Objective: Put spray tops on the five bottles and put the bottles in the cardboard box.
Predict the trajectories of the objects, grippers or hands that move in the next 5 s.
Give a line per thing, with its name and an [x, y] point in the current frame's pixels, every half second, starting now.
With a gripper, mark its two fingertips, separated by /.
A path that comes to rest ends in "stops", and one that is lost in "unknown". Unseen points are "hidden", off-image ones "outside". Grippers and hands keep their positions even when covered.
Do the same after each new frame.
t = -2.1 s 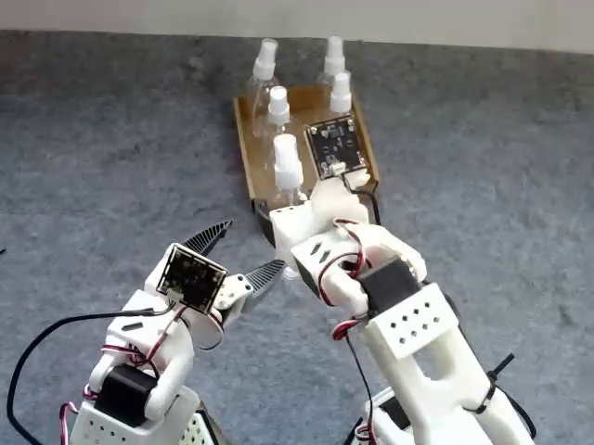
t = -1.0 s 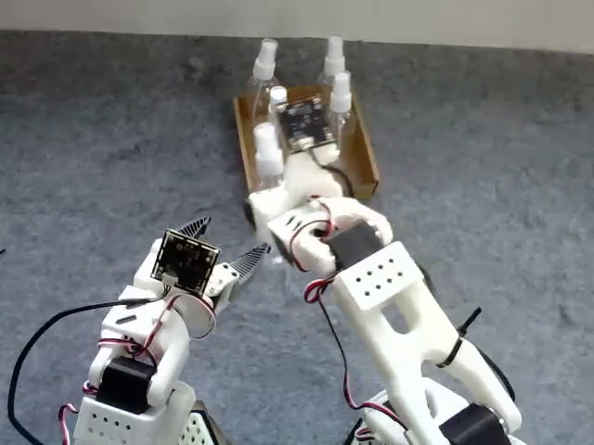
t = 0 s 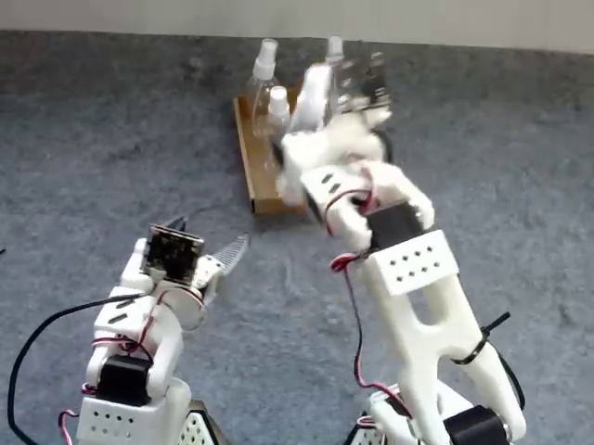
clear spray bottle with white top: [303, 138] [310, 135] [314, 141] [314, 145] [313, 142] [311, 137] [309, 135] [307, 132] [305, 133] [304, 135] [305, 143]
left gripper: [186, 217]/[248, 235] [174, 216]/[235, 232] stops
right gripper: [276, 141]/[323, 140] [286, 130]/[328, 131] [291, 130]/[332, 131] [292, 133]/[332, 135] [290, 131]/[330, 132] [289, 128]/[329, 128] [287, 126]/[327, 126] [286, 124]/[326, 124] [285, 125]/[325, 125] [284, 127]/[324, 127] [285, 134]/[324, 134]

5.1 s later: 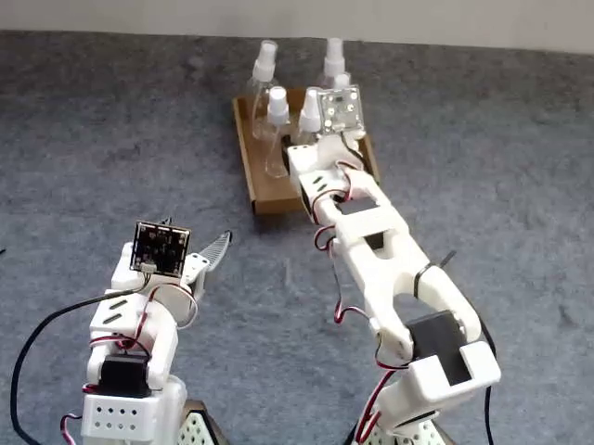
clear spray bottle with white top: [305, 145] [305, 150] [307, 152] [312, 153] [317, 155] stops
left gripper: [171, 218]/[230, 232] [171, 218]/[230, 232] [171, 218]/[230, 232] [171, 217]/[230, 231] [171, 216]/[230, 230] [171, 218]/[231, 231] [172, 219]/[231, 232] [149, 225]/[208, 234] [119, 243]/[171, 247] [122, 300]/[142, 302] [128, 313]/[141, 315]
right gripper: [285, 136]/[324, 136] [284, 143]/[324, 142] [285, 145]/[326, 144] [289, 145]/[332, 144] [292, 146]/[338, 145] [306, 155]/[339, 153] [319, 165]/[341, 161] [346, 207]/[360, 203] [373, 267]/[385, 264] [372, 308]/[384, 305] [374, 315]/[385, 312]

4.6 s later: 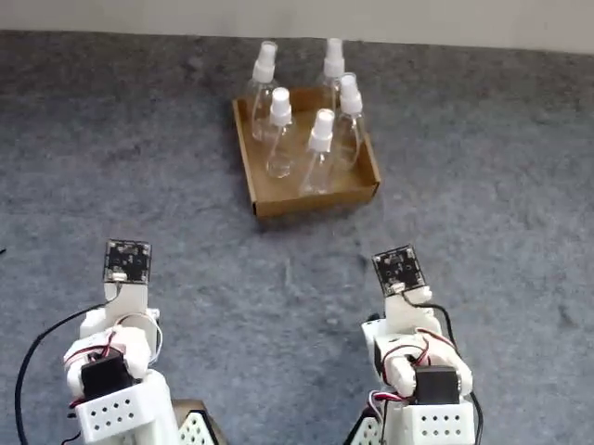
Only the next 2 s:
left gripper: [125, 311]/[138, 312] [128, 313]/[141, 316] [162, 310]/[173, 315] [168, 309]/[179, 316] [175, 309]/[185, 316]

